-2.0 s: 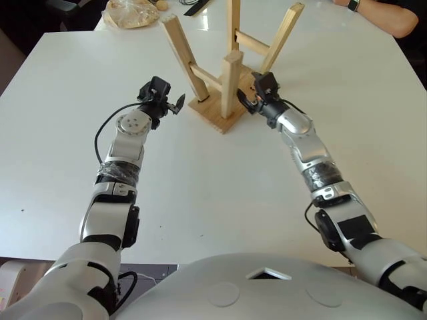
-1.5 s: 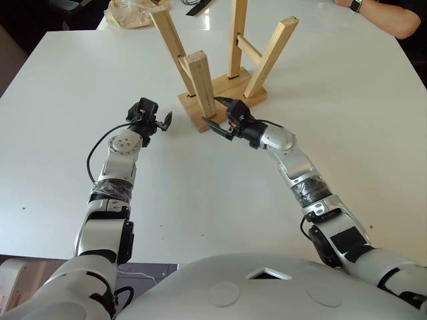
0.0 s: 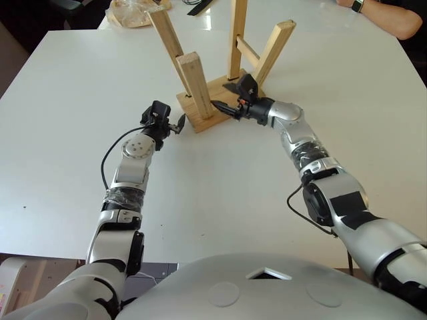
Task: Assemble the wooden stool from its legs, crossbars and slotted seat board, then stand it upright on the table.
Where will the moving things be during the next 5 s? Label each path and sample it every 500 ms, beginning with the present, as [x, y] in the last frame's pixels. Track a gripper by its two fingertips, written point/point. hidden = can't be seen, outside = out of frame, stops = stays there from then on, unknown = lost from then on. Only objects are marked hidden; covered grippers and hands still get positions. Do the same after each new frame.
wooden stool: [220, 76] [222, 77] [222, 77] [222, 77] [222, 77] [222, 77] [222, 77] [227, 84] [239, 97] [253, 113] [256, 117]
left gripper: [160, 107]/[185, 113] [139, 104]/[164, 111] [146, 110]/[171, 119] [154, 107]/[178, 118] [153, 98]/[176, 111] [177, 104]/[197, 120] [191, 107]/[209, 120] [202, 114]/[214, 121] [203, 127]/[211, 136] [196, 143]/[203, 157] [179, 154]/[189, 165]
right gripper: [223, 85]/[211, 101] [263, 113]/[258, 132] [303, 89]/[288, 103] [293, 85]/[275, 96] [280, 96]/[265, 105] [296, 98]/[281, 106] [296, 101]/[282, 108] [297, 102]/[282, 110] [304, 103]/[288, 112] [310, 104]/[295, 114] [321, 124]/[306, 136]

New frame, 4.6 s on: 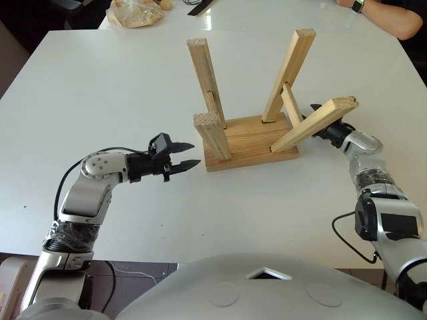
wooden stool: [256, 117] [256, 117] [247, 119] [242, 117] [241, 122] [239, 135] [240, 139] [241, 140] [243, 141] [246, 142] [246, 143]
left gripper: [195, 146]/[201, 161] [175, 156]/[186, 166] [183, 160]/[193, 172] [173, 149]/[184, 161] [164, 138]/[176, 152] [158, 141]/[169, 156] [156, 157]/[165, 172] [169, 164]/[176, 179] [182, 169]/[188, 185] [189, 176]/[193, 190] [195, 178]/[198, 190]
right gripper: [311, 105]/[296, 115] [324, 129]/[309, 141] [305, 142]/[295, 159] [303, 142]/[294, 164] [309, 137]/[300, 162] [306, 147]/[300, 174] [306, 162]/[303, 187] [296, 169]/[293, 194] [285, 169]/[282, 193] [282, 171]/[280, 191] [281, 174]/[279, 191]

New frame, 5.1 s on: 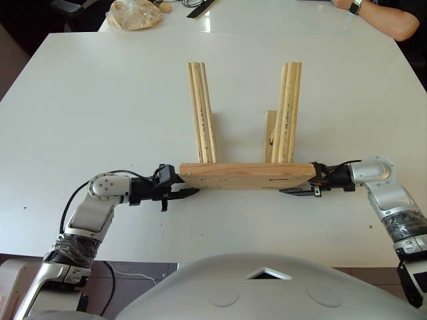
wooden stool: [246, 143] [245, 139] [262, 129] [257, 108] [251, 87] [249, 100] [250, 67] [244, 64] [229, 78] [207, 87] [205, 83]
left gripper: [196, 179]/[199, 190] [197, 177]/[200, 187] [195, 163]/[199, 175] [190, 167]/[190, 178] [185, 171]/[182, 182] [193, 175]/[192, 181] [195, 171]/[197, 178] [195, 174]/[197, 181] [195, 180]/[198, 187] [187, 176]/[191, 182] [165, 153]/[172, 156]
right gripper: [281, 175]/[279, 191] [280, 175]/[279, 185] [294, 178]/[291, 187] [330, 164]/[333, 163] [366, 151]/[375, 140] [306, 146]/[314, 136] [281, 115]/[284, 109] [272, 104]/[276, 93] [264, 121]/[268, 112] [263, 140]/[263, 137] [287, 131]/[278, 130]

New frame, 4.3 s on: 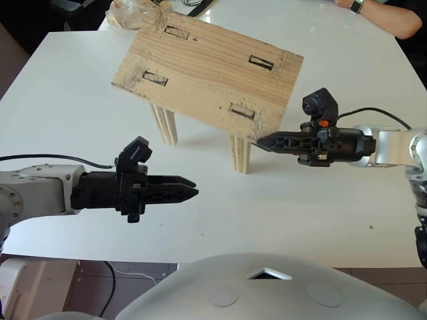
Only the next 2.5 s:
wooden stool: [208, 88] [206, 84] [204, 81] [210, 77] [243, 74] [266, 73]
left gripper: [196, 185]/[199, 192] [174, 162]/[180, 167] [152, 139]/[161, 141] [142, 120]/[154, 120] [171, 118]/[180, 120] [157, 123]/[165, 123]
right gripper: [253, 144]/[257, 140] [277, 135]/[272, 133] [302, 126]/[286, 126] [323, 118]/[299, 119] [330, 116]/[306, 115] [336, 117]/[312, 115]

